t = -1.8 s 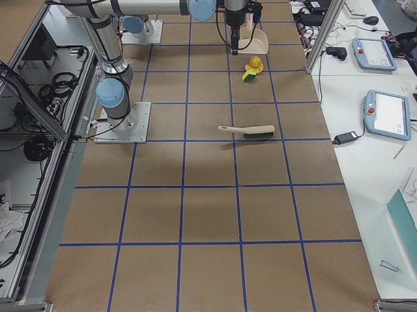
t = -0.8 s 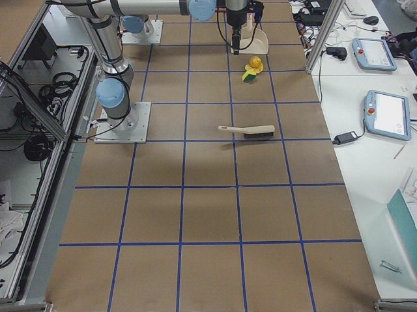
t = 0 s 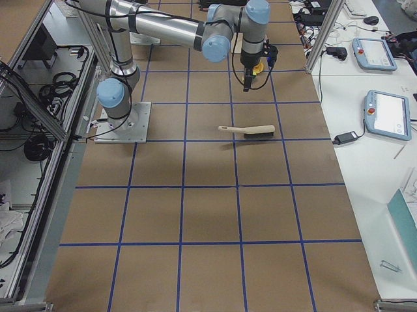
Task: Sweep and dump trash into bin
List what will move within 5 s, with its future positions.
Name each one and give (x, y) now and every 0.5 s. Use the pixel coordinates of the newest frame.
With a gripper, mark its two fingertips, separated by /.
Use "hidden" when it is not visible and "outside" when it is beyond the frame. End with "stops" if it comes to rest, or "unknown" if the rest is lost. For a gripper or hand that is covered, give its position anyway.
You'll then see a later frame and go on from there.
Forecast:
cream hand brush with black bristles: (250, 131) (250, 131) (250, 131) (250, 131) (250, 131) (250, 131) (252, 127) (254, 123) (253, 113) (249, 97) (246, 84)
robot's left gripper: outside (252, 5)/(239, 7) (258, 8)/(245, 10) (258, 17)/(245, 18) (256, 19)/(243, 19) (256, 21)/(243, 21) (258, 23)/(244, 23) (256, 27)/(243, 27) (256, 31)/(243, 30) (255, 33)/(243, 32) (252, 34)/(244, 34)
robot's right gripper: (247, 76)/(246, 91) (235, 103)/(235, 118) (230, 118)/(230, 132) (226, 124)/(226, 137) (223, 128)/(223, 136) (222, 128)/(222, 135) (222, 129)/(222, 134) (224, 126)/(224, 131) (227, 108)/(227, 111) (224, 89)/(224, 92) (219, 78)/(219, 80)

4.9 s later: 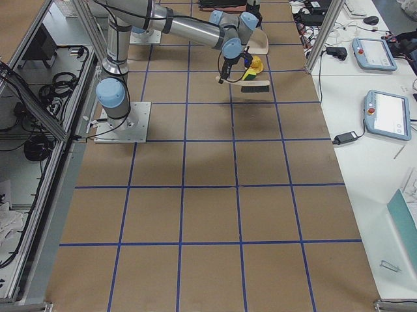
cream hand brush with black bristles: (246, 85) (245, 81) (243, 78) (242, 74) (242, 69) (243, 65) (244, 61) (245, 57) (246, 52) (247, 46) (245, 42)
round yellow toy food: (255, 62) (255, 62) (255, 62) (256, 62) (257, 61) (258, 58) (259, 54) (261, 50) (262, 45) (262, 40) (261, 37)
curved yellow-orange bread piece: (255, 68) (255, 68) (255, 68) (255, 68) (256, 66) (257, 63) (259, 58) (260, 54) (262, 53) (263, 52) (261, 49)
robot's right gripper: (221, 80)/(220, 83) (218, 72)/(217, 75) (218, 70)/(217, 73) (220, 66)/(219, 69) (221, 62)/(220, 65) (220, 58)/(220, 61) (222, 55)/(221, 58) (223, 53)/(222, 56) (225, 48)/(225, 51) (224, 42)/(224, 45) (221, 36)/(221, 40)

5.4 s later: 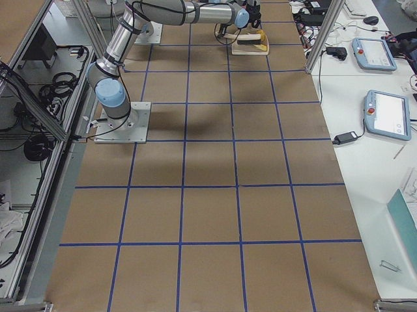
cream hand brush with black bristles: (242, 38) (241, 39) (241, 39) (243, 42) (246, 46) (249, 49) (252, 68) (255, 87) (259, 106) (255, 115) (252, 124)
beige dustpan: (250, 39) (250, 39) (250, 39) (250, 39) (250, 38) (251, 38) (252, 27) (253, 16) (253, 5) hidden hidden
round yellow toy food: (260, 35) (259, 34) (259, 34) (259, 34) (259, 33) (259, 33) (259, 22) (259, 12) (259, 1) hidden hidden
curved yellow-orange bread piece: (259, 47) (258, 46) (258, 45) (258, 43) (258, 42) (259, 41) (259, 29) (259, 18) (259, 6) hidden hidden
yellow and green sponge: hidden hidden (249, 47) (250, 46) (252, 45) (253, 44) (255, 33) (257, 22) (259, 11) hidden hidden
robot's left gripper: (249, 35)/(248, 35) (249, 35)/(248, 35) (249, 35)/(248, 35) (249, 34)/(248, 34) (249, 34)/(248, 34) (249, 33)/(248, 33) (249, 27)/(248, 27) (249, 15)/(247, 15) outside outside outside
robot's right gripper: (219, 32)/(218, 36) (218, 31)/(217, 34) (217, 35)/(217, 38) (218, 35)/(217, 38) (220, 37)/(219, 40) (225, 44)/(224, 48) (228, 62)/(227, 66) (230, 86)/(230, 90) (232, 111)/(232, 115) (229, 123)/(229, 128) (224, 124)/(224, 129)

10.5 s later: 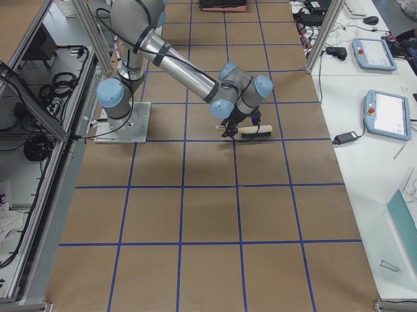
robot's right gripper: (224, 124)/(225, 136) (236, 107)/(237, 122) (236, 86)/(237, 101) (238, 57)/(237, 71) (234, 49)/(232, 63) (232, 44)/(232, 58) stops

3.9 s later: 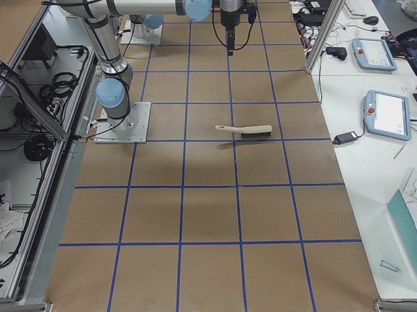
beige dustpan: hidden hidden hidden (246, 10) (248, 24) (249, 32) (248, 35) (248, 38) stops
robot's left gripper: outside outside outside (245, 8)/(244, 8) (248, 23)/(247, 23) (247, 31)/(246, 31) (247, 32)/(245, 31) (248, 31)/(246, 31) (248, 31)/(246, 31) (252, 30)/(242, 28) (258, 18)/(244, 18)

